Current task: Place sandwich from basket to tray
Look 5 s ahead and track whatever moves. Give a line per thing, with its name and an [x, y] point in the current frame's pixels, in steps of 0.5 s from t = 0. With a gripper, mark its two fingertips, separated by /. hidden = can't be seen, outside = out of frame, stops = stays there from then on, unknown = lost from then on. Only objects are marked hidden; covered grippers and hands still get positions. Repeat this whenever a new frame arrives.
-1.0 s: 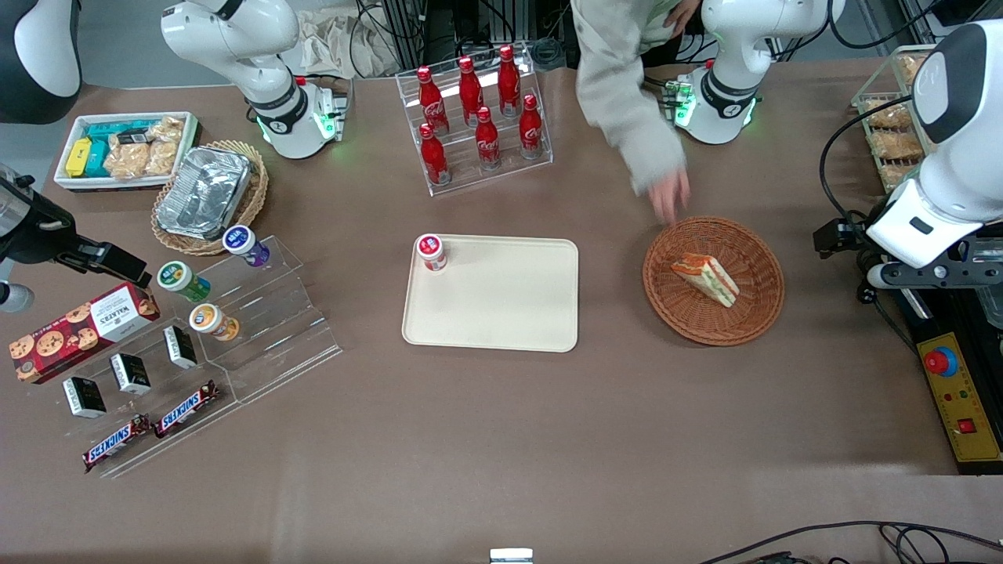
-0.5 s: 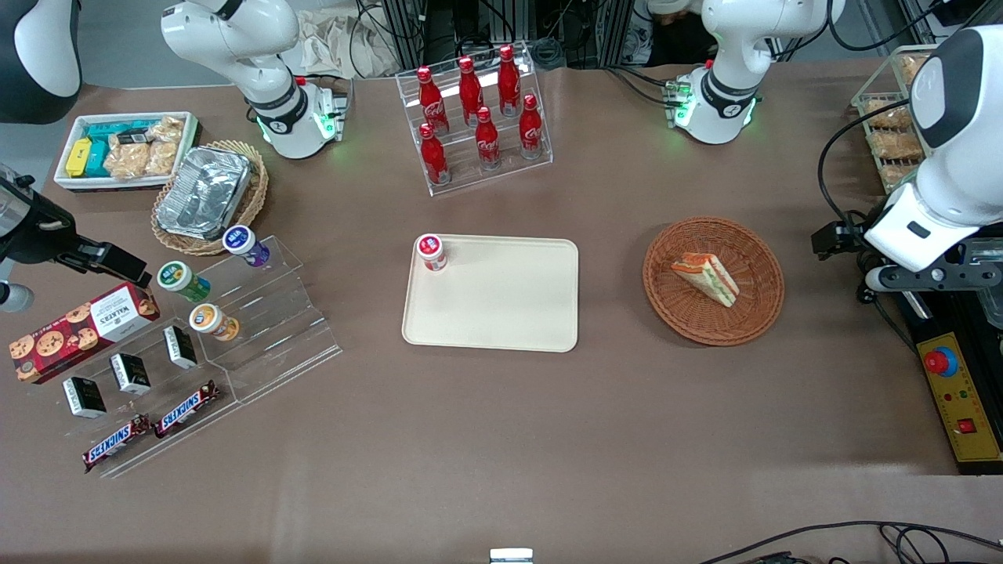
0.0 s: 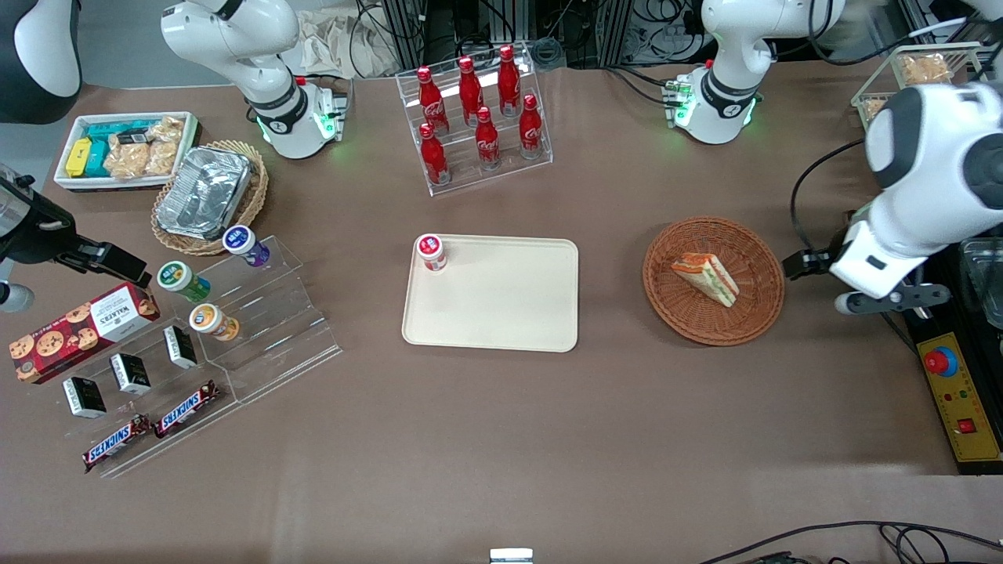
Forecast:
wrapped triangular sandwich: [707, 277] [707, 277] [707, 277] [707, 277] [707, 277] [707, 277] [706, 275] [700, 270] [694, 265] [654, 272] [590, 289]
gripper: [794, 275]/[849, 268] [767, 274]/[812, 258] [732, 285]/[765, 259] [711, 291]/[739, 263] [702, 284]/[727, 257] [702, 278]/[716, 262] [715, 269]/[720, 264] [743, 253]/[750, 249] [728, 234]/[736, 231] [612, 252]/[620, 251] [547, 278]/[554, 278]

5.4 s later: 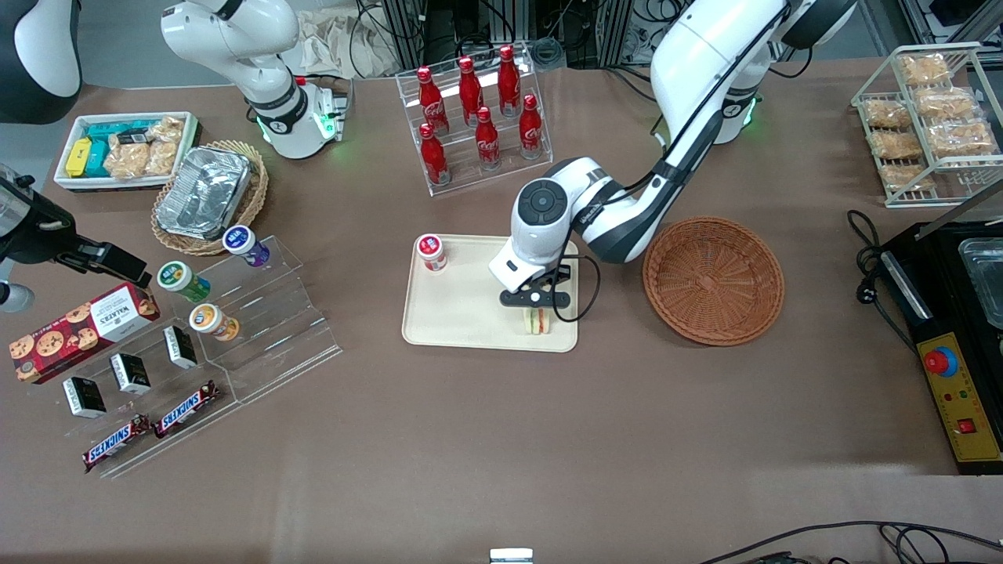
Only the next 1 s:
gripper: [531, 286]/[538, 286] [530, 288]/[566, 289] [620, 293]/[670, 287]

